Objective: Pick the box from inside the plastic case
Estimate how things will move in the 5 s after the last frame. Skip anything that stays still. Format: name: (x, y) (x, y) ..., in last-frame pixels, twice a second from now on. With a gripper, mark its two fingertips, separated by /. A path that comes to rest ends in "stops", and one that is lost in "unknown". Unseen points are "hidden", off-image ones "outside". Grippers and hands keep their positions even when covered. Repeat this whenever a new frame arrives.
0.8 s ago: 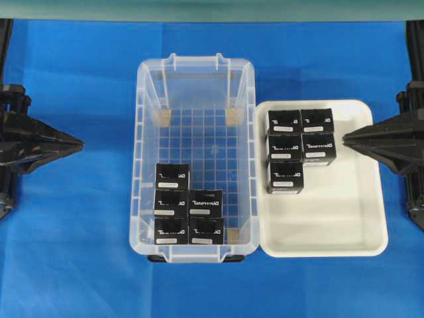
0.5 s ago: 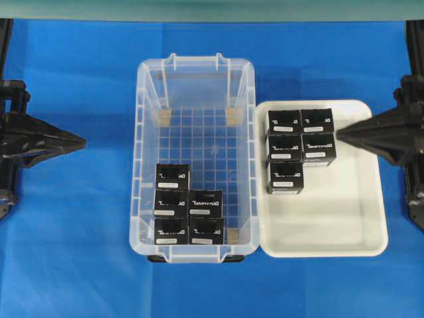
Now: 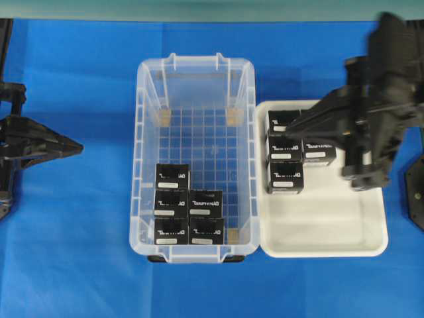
black Dynamixel box: (173, 177) (173, 177) (173, 177) (173, 177) (173, 177) (173, 177) (173, 171) (175, 162) (185, 145) (210, 110) (242, 93)
robot's right gripper: (290, 134)/(290, 134) (224, 153)/(224, 152) (192, 156)/(192, 154) (180, 168)/(178, 153) (173, 187)/(170, 143) (167, 196)/(164, 154) (168, 194)/(167, 153) (175, 184)/(175, 145) (172, 175)/(172, 151) (173, 144)/(175, 119) (258, 104)/(258, 74)

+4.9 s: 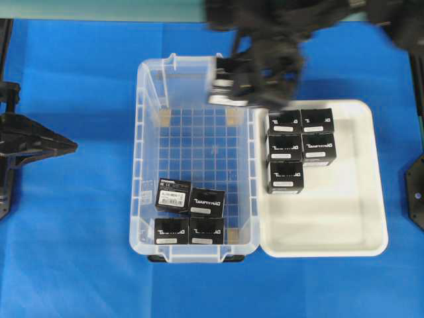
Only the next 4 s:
black Dynamixel box: (230, 82) (288, 135) (331, 178) (323, 179) stops
robot's right gripper: (232, 97)/(233, 67) (320, 146)/(319, 116) (333, 194)/(329, 168) (318, 194)/(315, 169) (319, 193)/(319, 160) (314, 190)/(316, 150) (332, 177)/(333, 131) (362, 163)/(361, 111) (371, 157)/(370, 103)

